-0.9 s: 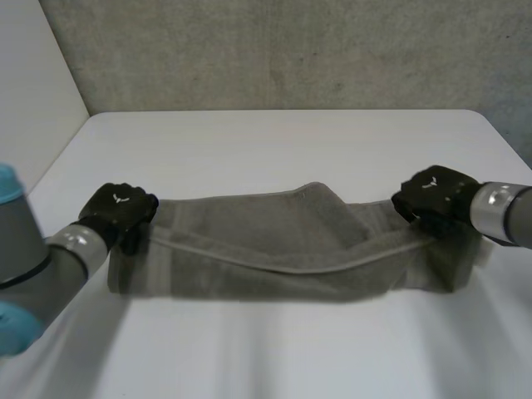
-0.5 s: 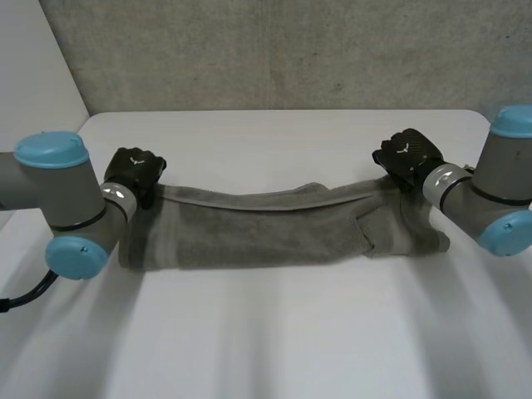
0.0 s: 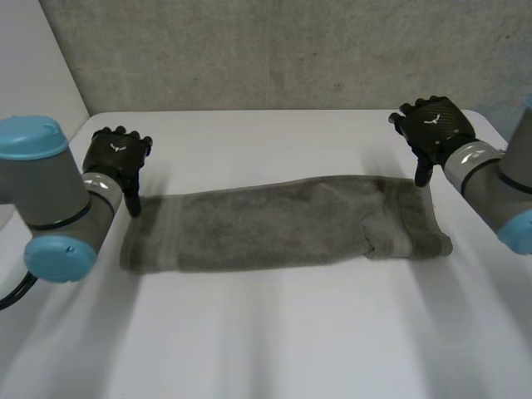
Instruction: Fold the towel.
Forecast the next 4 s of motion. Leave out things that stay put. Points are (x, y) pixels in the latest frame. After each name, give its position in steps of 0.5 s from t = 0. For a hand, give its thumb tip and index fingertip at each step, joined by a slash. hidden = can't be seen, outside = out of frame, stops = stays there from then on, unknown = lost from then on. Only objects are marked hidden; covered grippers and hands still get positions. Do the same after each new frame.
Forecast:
gray towel: (286, 225) (286, 225) (317, 228) (335, 231) (300, 238) (280, 242) (283, 245) (285, 255) (286, 265)
left robot hand: (136, 214)/(148, 141) (142, 280)/(162, 210) (143, 255)/(162, 176) (150, 236)/(169, 151) (183, 243)/(204, 162) (205, 251)/(228, 172) (211, 252)/(233, 173) (215, 243)/(235, 160) (219, 234)/(236, 148)
right robot hand: (421, 183)/(393, 118) (437, 263)/(415, 220) (465, 202)/(441, 169) (471, 163)/(444, 137) (392, 216)/(354, 176) (358, 256)/(322, 214) (369, 268)/(340, 230) (342, 265)/(304, 212) (315, 262)/(267, 194)

